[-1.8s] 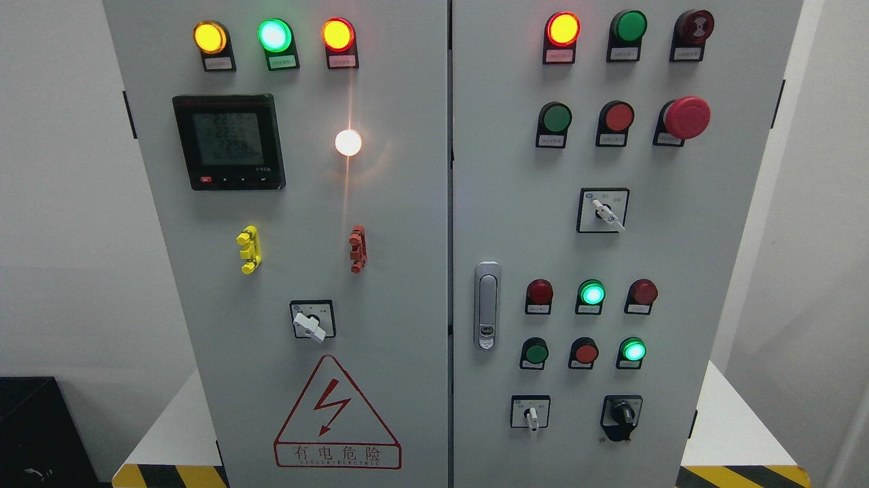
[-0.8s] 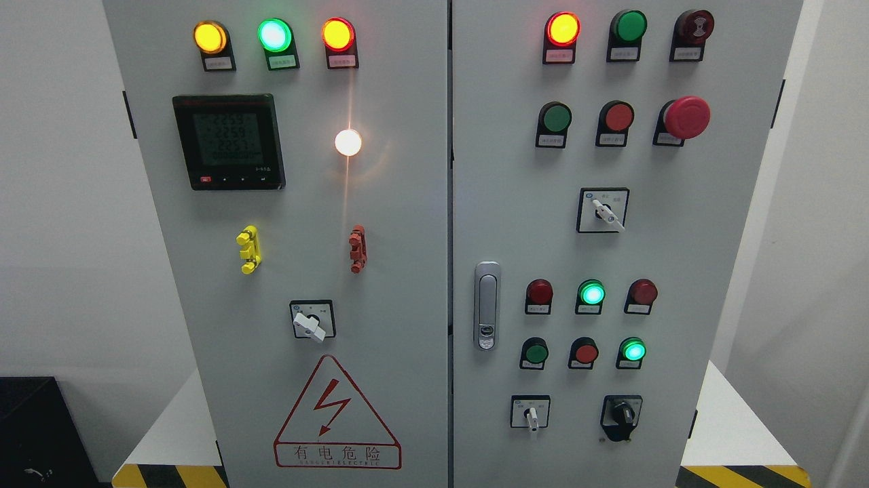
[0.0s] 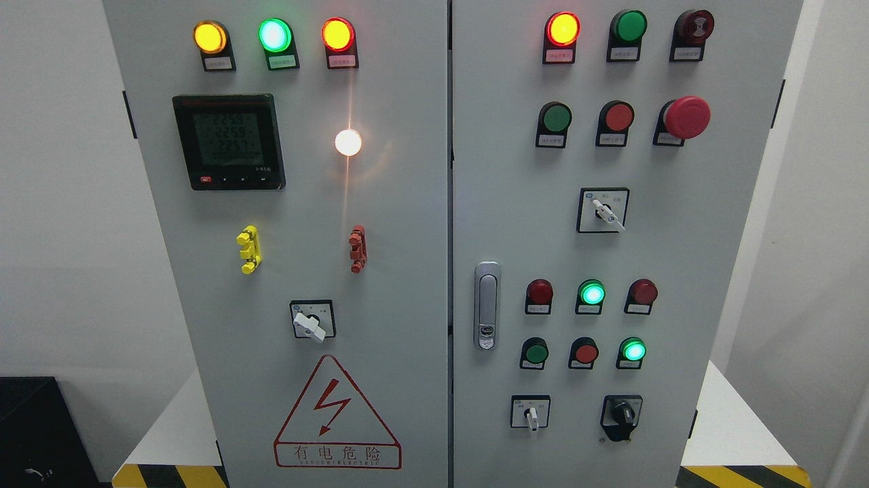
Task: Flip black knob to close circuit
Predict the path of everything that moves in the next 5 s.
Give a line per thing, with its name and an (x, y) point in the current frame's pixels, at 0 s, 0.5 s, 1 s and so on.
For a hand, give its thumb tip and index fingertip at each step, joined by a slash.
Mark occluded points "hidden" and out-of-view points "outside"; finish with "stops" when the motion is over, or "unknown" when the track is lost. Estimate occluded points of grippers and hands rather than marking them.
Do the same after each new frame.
right robot hand: outside outside outside outside outside outside (615, 487)/(675, 484) (617, 469)/(671, 469) (617, 446)/(667, 450) (613, 435)/(664, 438) (611, 431)/(663, 433)

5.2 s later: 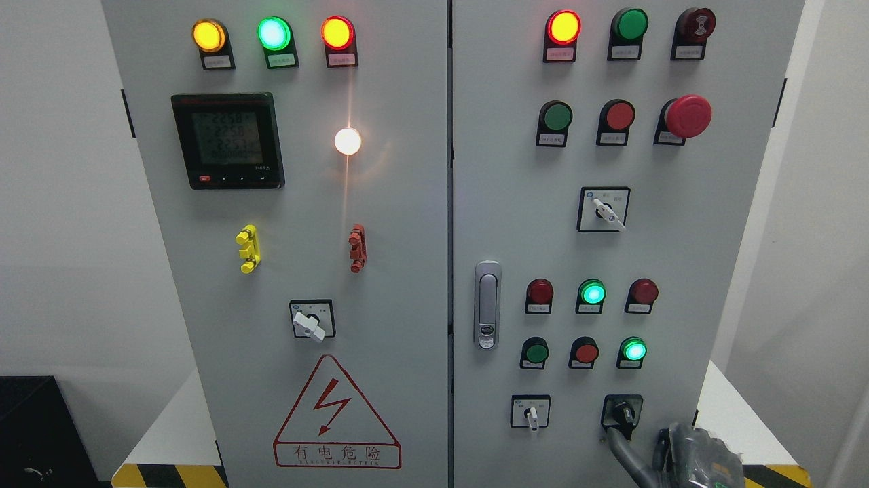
right robot hand: (611, 430)/(663, 432) (614, 430)/(665, 432) (617, 430)/(667, 432) (620, 431)/(671, 432) (624, 431)/(675, 431) (627, 433)/(679, 431) (630, 434)/(681, 431) (626, 433)/(677, 431) (616, 430)/(668, 430) (608, 434)/(658, 434) (603, 439)/(653, 441)

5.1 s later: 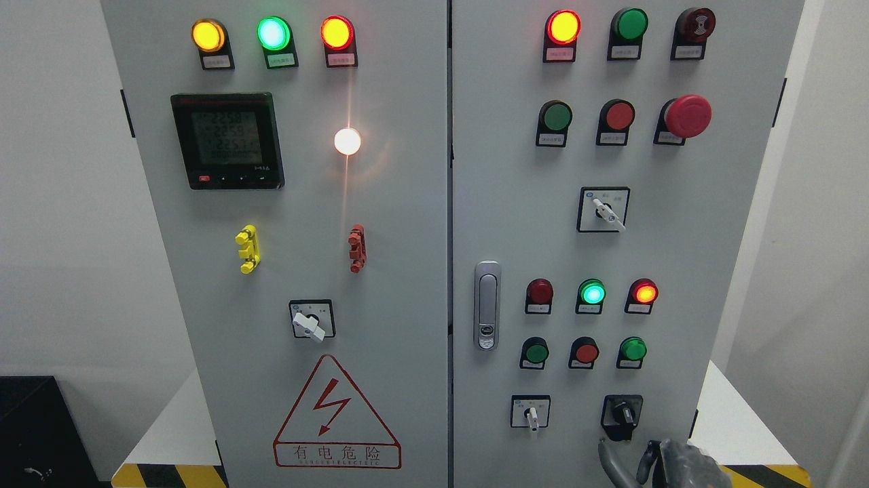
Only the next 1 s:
right robot hand: (603, 441)/(652, 443) (623, 459)/(641, 466) (649, 485)/(661, 465)

